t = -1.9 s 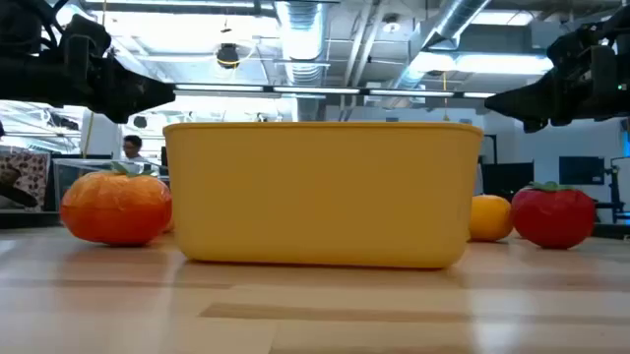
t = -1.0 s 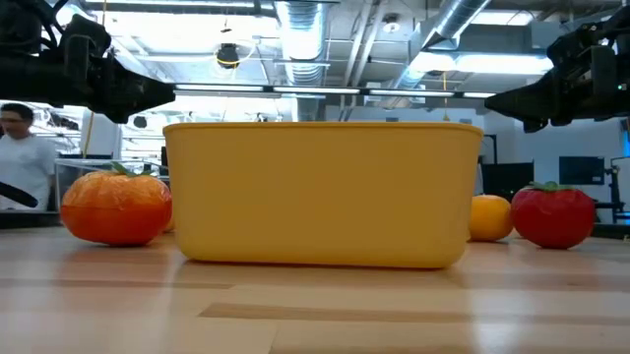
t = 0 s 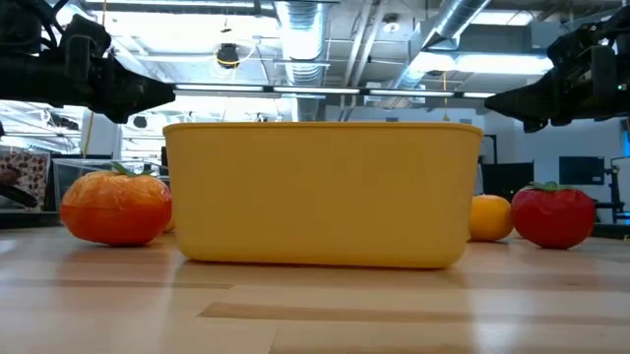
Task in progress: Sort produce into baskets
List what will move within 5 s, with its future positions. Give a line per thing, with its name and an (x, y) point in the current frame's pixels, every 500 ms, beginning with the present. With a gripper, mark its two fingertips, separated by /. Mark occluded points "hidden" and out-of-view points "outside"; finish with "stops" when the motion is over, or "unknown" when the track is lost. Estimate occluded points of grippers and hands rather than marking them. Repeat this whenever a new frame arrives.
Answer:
large orange-red tomato: (116, 206) (116, 206) (116, 206) (116, 206) (116, 206) (116, 206) (111, 207) (113, 190) (139, 148) (196, 87) (245, 89)
robot's left gripper: (174, 99)/(172, 93) (173, 107)/(174, 97) (181, 104)/(181, 84) (196, 88)/(186, 65) (188, 101)/(175, 65) (166, 134)/(138, 89) (153, 184)/(114, 162) (136, 224)/(85, 218) (135, 207)/(98, 199) (219, 104)/(190, 76) (264, 135)/(239, 106)

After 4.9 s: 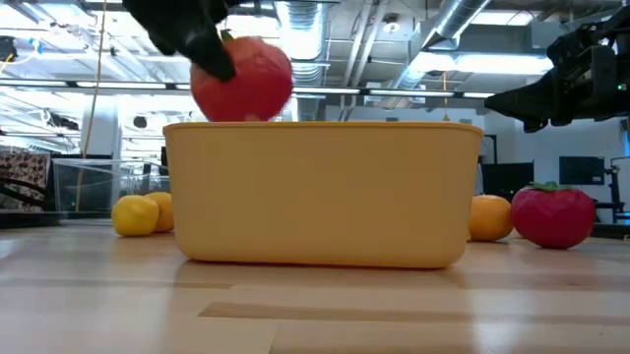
large orange-red tomato: (241, 82) (258, 116) hidden hidden hidden hidden hidden hidden hidden hidden hidden
robot's left gripper: (260, 116)/(237, 86) (278, 153)/(249, 129) (287, 135)/(255, 97) (236, 107)/(225, 97) (221, 170)/(208, 172) (216, 197)/(202, 202) (220, 197)/(208, 201) (218, 197)/(213, 198) (217, 197)/(214, 198) (218, 194)/(215, 195) (217, 193)/(216, 193)

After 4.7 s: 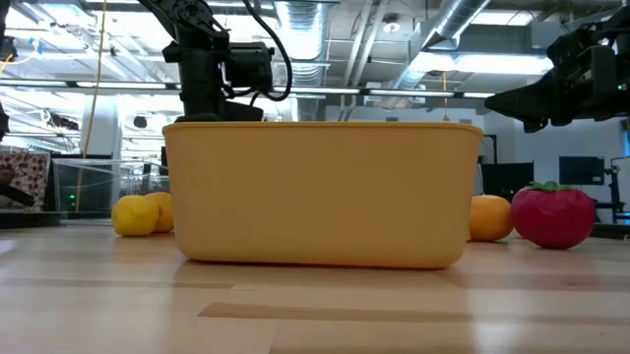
red tomato: hidden hidden hidden hidden hidden hidden (249, 124) (288, 79) (292, 81) hidden hidden
robot's left gripper: (216, 194)/(214, 195) (216, 193)/(216, 193) (208, 180)/(202, 181) (198, 196)/(186, 196) (203, 205)/(192, 209) (202, 199)/(195, 201) (250, 130)/(246, 116) (286, 78)/(277, 47) (299, 129)/(286, 102) (302, 140)/(285, 114) (316, 116)/(304, 81)

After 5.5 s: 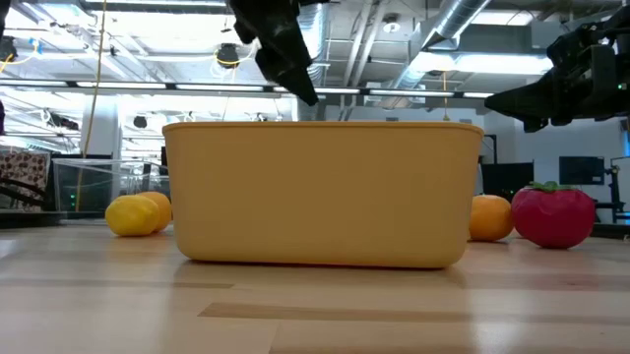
red tomato: (553, 216) (553, 216) (553, 216) (553, 216) (553, 216) (553, 216) (573, 213) (620, 213) (628, 213) hidden hidden
robot's left gripper: (315, 100)/(308, 69) (283, 71)/(284, 46) (240, 70)/(238, 45) (210, 92)/(206, 60) (204, 107)/(199, 81) stops
robot's right gripper: (486, 105)/(485, 107) (488, 99)/(481, 116) (495, 65)/(484, 91) (483, 29)/(471, 60) (498, 42)/(484, 80) (535, 139)/(518, 161) (547, 189)/(529, 193) (581, 158)/(563, 165) outside/(627, 169) outside outside

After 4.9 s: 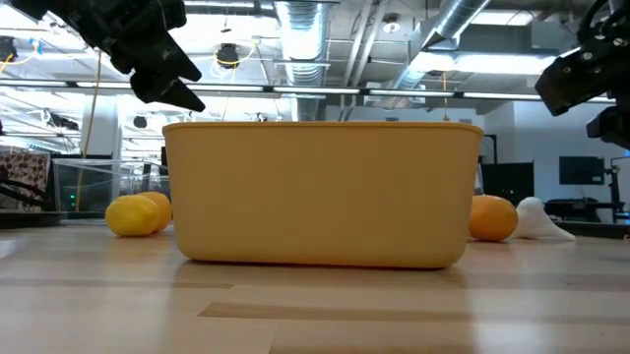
red tomato: hidden (575, 120) (446, 99) (357, 83) hidden hidden hidden hidden hidden hidden hidden
yellow lemon: (132, 215) (132, 215) (132, 215) (132, 215) (132, 215) (132, 215) (134, 215) (146, 191) (161, 125) (148, 106) (131, 187)
robot's left gripper: (204, 107)/(200, 80) (204, 107)/(200, 80) (204, 107)/(200, 80) (204, 107)/(199, 81) (197, 115)/(182, 96) (171, 179)/(138, 182) (155, 223)/(120, 237) (160, 209)/(140, 215) (181, 128)/(161, 130) (156, 114)/(147, 117) (142, 122)/(137, 127)
robot's right gripper: outside (571, 94)/(549, 126) (383, 42)/(374, 80) (370, 67)/(365, 102) (374, 59)/(364, 103) (375, 10)/(366, 61) outside/(395, 41) (444, 93)/(441, 111) (444, 142)/(442, 151) (445, 148)/(442, 155) (469, 157)/(467, 163)

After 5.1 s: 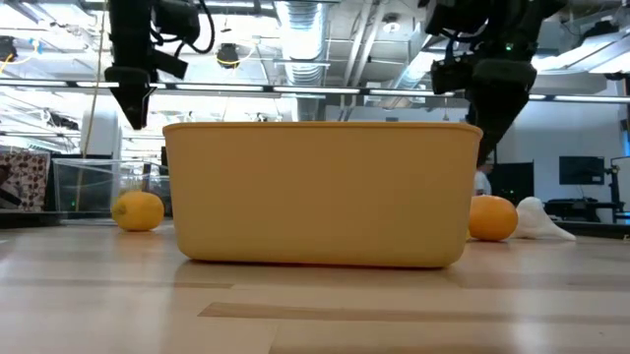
yellow lemon: (128, 207) (161, 208) stops
small orange: (490, 218) (490, 218) (490, 218) (495, 218) (487, 186) (417, 98) (360, 25) (356, 4) stops
robot's left gripper: (143, 124)/(137, 130) (144, 127)/(139, 133) (145, 128)/(141, 133) (148, 128)/(144, 133) (188, 125)/(189, 122) (261, 74)/(257, 61) (295, 6)/outside (312, 15)/outside (344, 2)/outside (353, 5)/outside outside
robot's right gripper: (474, 159)/(475, 164) (477, 162)/(477, 167) (479, 196)/(484, 192) (487, 228)/(492, 217) (479, 200)/(486, 197) (392, 83)/(407, 107) (352, 5)/(359, 44) outside/(351, 10) outside/(355, 0) stops

